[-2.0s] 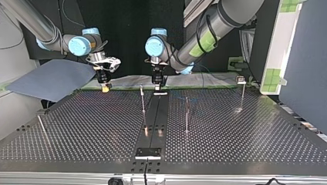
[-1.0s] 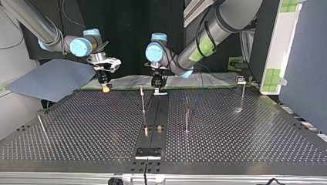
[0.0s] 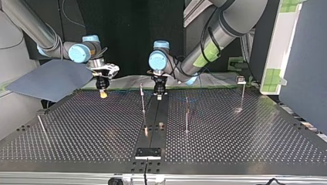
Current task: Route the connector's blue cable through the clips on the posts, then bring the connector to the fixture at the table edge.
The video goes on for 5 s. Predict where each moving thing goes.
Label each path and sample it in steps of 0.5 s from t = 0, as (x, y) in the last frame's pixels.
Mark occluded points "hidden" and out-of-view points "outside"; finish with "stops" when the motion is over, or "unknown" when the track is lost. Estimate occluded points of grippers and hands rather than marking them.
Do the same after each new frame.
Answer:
small cable connector: (107, 92) (105, 94) (107, 95) (108, 96) (109, 97) (111, 96) (112, 97) stops
robot's left gripper: (159, 99) (158, 100) (159, 102) (158, 105) (158, 105) (158, 106) (160, 105) (159, 103) (156, 97) (155, 94) (149, 89)
robot's right gripper: (106, 94) (104, 96) (107, 95) (107, 98) (108, 99) (110, 98) (111, 99) stops

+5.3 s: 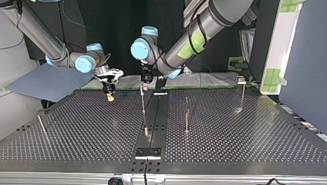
robot's left gripper: (147, 87) (145, 82) (144, 81) (144, 81) (141, 78) (144, 75) (146, 68) (151, 59) (159, 54) (166, 48) (174, 40)

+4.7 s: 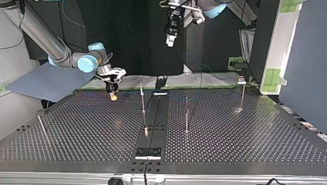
blue cable: (185, 100) (183, 101) (179, 100) (175, 100) (165, 98) (161, 97) (159, 97) (155, 95) stops
small cable connector: (117, 95) (111, 96) (99, 98) (88, 101) (65, 101) (56, 100) (52, 96) (41, 97) (37, 101) (39, 102) (42, 104)
robot's left gripper: (169, 44) (175, 40) (175, 40) (176, 41) (177, 42) (179, 42) (180, 43) (181, 44) (183, 45) (184, 46) (185, 47)
robot's right gripper: (116, 96) (110, 97) (103, 101) (86, 102) (58, 104) (56, 102) (52, 97) (35, 99) (36, 102) (44, 103) (36, 106)

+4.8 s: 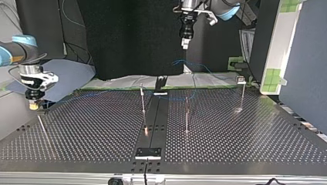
small cable connector: (40, 103) (43, 105) (44, 105) (46, 106) (47, 106) (47, 107) stops
robot's right gripper: (37, 105) (40, 107) (41, 107) (45, 108) (45, 109) stops

